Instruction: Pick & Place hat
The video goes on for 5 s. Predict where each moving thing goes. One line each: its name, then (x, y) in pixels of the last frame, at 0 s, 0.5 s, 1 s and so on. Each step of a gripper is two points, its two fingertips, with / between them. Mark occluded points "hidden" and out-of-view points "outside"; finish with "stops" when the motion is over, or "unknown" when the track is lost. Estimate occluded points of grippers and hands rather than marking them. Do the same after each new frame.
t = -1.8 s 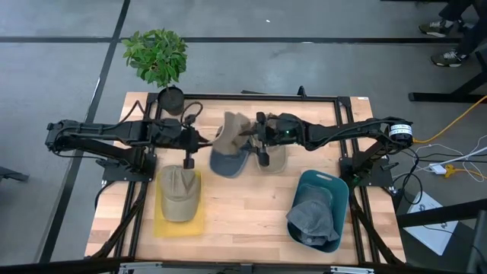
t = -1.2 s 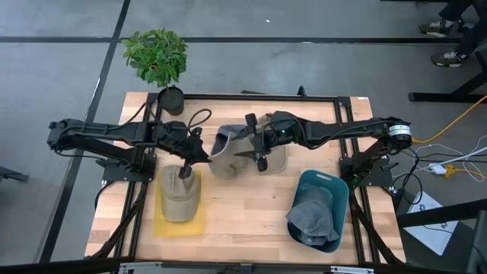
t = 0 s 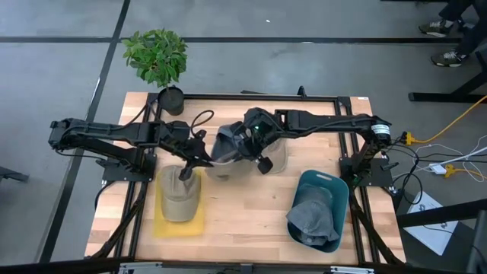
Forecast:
beige cap: (229, 163) (231, 159) (239, 142) (245, 127) (246, 117) (243, 111) (238, 108) (237, 104) (235, 105) (235, 108) (233, 115)
robot's left gripper: (214, 164)/(214, 166) (219, 156)/(217, 164) (215, 127)/(216, 137) (214, 129)/(215, 139) (214, 137)/(214, 146) (217, 129)/(220, 137) (213, 113)/(221, 121) (217, 110)/(223, 117) (218, 108)/(224, 116) (225, 122)/(225, 123) (216, 129)/(216, 129)
robot's right gripper: (234, 159)/(233, 158) (244, 154)/(244, 154) (252, 130)/(252, 129) (261, 121)/(261, 120) (272, 118)/(272, 118) (270, 114)/(270, 113) (262, 115)/(263, 114) stops

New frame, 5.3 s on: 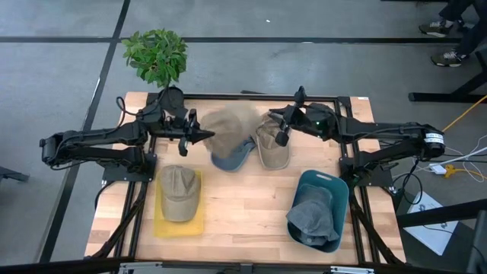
beige cap: (230, 130) (221, 145) (214, 155) (221, 156) (228, 158) (227, 156) (227, 154) (228, 146) (232, 128) (236, 111) (235, 108)
robot's left gripper: (215, 133)/(215, 134) (215, 131)/(215, 132) (216, 137)/(215, 137) (223, 140)/(222, 141) (224, 142)/(224, 143) (224, 141)/(224, 142) (225, 142)/(224, 143) (223, 144)/(222, 147) (222, 130)/(223, 139) (218, 114)/(222, 122) (225, 111)/(231, 119)
robot's right gripper: (267, 114)/(269, 111) (258, 131)/(260, 118) (240, 144)/(241, 128) (233, 152)/(232, 136) (233, 151)/(231, 135) (233, 151)/(231, 140) (224, 147)/(224, 146) (234, 141)/(234, 141) (246, 127)/(246, 127) (247, 102)/(248, 102) (244, 91)/(244, 91)

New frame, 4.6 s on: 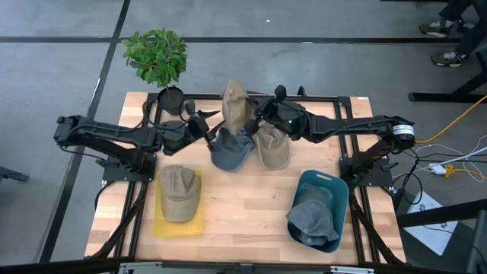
beige cap: (237, 107) (234, 108) (231, 108) (229, 110) (227, 112) (225, 114) (221, 125) (210, 164) (193, 191) (181, 197) (179, 195)
robot's left gripper: (221, 112)/(225, 120) (222, 108)/(228, 115) (223, 104)/(230, 110) (220, 105)/(228, 112) (225, 105)/(233, 116) (228, 111)/(230, 113) (219, 119)/(219, 120) (209, 161)/(209, 161) (190, 192)/(190, 192) (178, 202)/(178, 202) (175, 196)/(175, 196)
robot's right gripper: (247, 98)/(248, 98) (241, 94)/(241, 94) (230, 110)/(230, 109) (234, 106)/(234, 106) (229, 111)/(229, 111) (229, 113)/(229, 112) (230, 120)/(231, 115) (244, 138)/(245, 128) (257, 156)/(257, 146) (257, 161)/(256, 151) (254, 160)/(253, 149)

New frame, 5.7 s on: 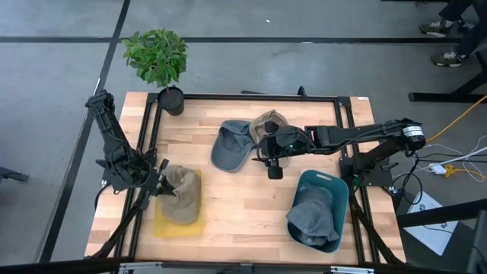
robot's left gripper: (179, 193)/(178, 194) (179, 187)/(176, 193) (173, 178)/(169, 186) (178, 182)/(175, 190) (192, 186)/(191, 191) (179, 188)/(179, 189) (191, 184)/(191, 185) (207, 164)/(207, 170) (228, 143)/(230, 150) (239, 147)/(240, 153) (245, 153)/(246, 159)
robot's right gripper: (253, 159)/(252, 148) (250, 158)/(250, 147) (250, 154)/(250, 143) (249, 152)/(249, 142) (249, 152)/(250, 142) (251, 153)/(251, 143) (251, 156)/(250, 146) (262, 166)/(261, 156) (273, 160)/(273, 151) stops

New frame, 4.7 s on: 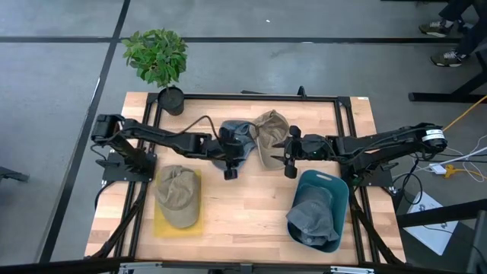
blue cap: (232, 145) (232, 145) (232, 145) (232, 145) (232, 145) (234, 144) (237, 143) (247, 137) (255, 129) (256, 122) (258, 131)
beige cap: (271, 140) (271, 140) (271, 140) (271, 140) (271, 140) (271, 143) (272, 149) stops
robot's left gripper: (244, 153)/(245, 159) (247, 151)/(248, 158) (243, 153)/(246, 162) (244, 155)/(247, 164) (241, 157)/(245, 165) (239, 155)/(240, 157) (235, 155)/(235, 155) (228, 138)/(228, 138) (238, 132)/(238, 132) (240, 124)/(240, 125) (240, 138)/(241, 139)
robot's right gripper: (271, 156)/(272, 147) (272, 159)/(274, 150) (274, 160)/(276, 151) (273, 159)/(274, 150) (272, 159)/(273, 149) (273, 159)/(274, 149) (273, 159)/(274, 149) (270, 160)/(270, 150) (264, 148)/(266, 138) (264, 157)/(264, 147) (265, 135)/(269, 125)

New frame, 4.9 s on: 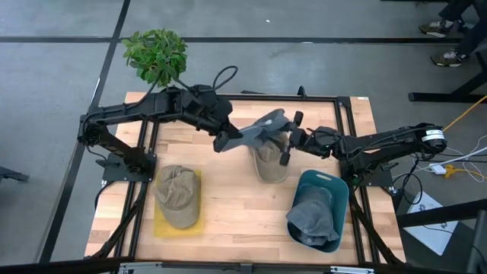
blue cap: (258, 131) (258, 133) (258, 136) (257, 139) (255, 142) (264, 163) (271, 171) (280, 169) (275, 168) (273, 161) (272, 153)
robot's left gripper: (242, 136)/(242, 136) (245, 140)/(245, 140) (247, 139)/(247, 139) (242, 142)/(242, 143) (231, 133)/(232, 134) (229, 128)/(230, 134) (246, 143)/(244, 154) (264, 143)/(262, 155) (274, 141)/(273, 153) (268, 146)/(268, 158) (270, 143)/(271, 149)
robot's right gripper: (265, 137)/(268, 127) (264, 140)/(267, 130) (264, 141)/(267, 132) (265, 139)/(266, 137) (272, 162)/(272, 160) (285, 176)/(284, 175) (280, 166)/(279, 164) (276, 154)/(276, 152) (273, 154)/(273, 152) (272, 151)/(272, 149) (272, 146)/(272, 143)

